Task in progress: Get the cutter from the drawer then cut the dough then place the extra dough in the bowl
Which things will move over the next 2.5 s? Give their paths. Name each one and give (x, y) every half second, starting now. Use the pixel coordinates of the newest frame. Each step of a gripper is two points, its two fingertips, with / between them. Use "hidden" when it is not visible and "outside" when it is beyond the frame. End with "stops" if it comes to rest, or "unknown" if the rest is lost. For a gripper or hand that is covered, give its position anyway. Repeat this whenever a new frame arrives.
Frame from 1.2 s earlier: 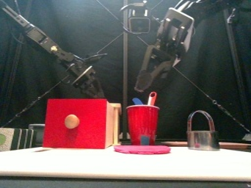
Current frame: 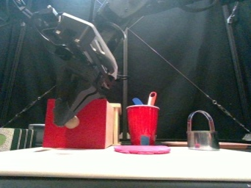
wooden drawer with red front: (79, 124) (80, 124) (82, 124) (85, 124) (88, 125) (91, 125)
right gripper: (56, 125)/(61, 126) (59, 127)/(63, 128) (67, 132)/(71, 133) (73, 132)/(76, 133) (78, 131)/(81, 132) (82, 130)/(84, 131)

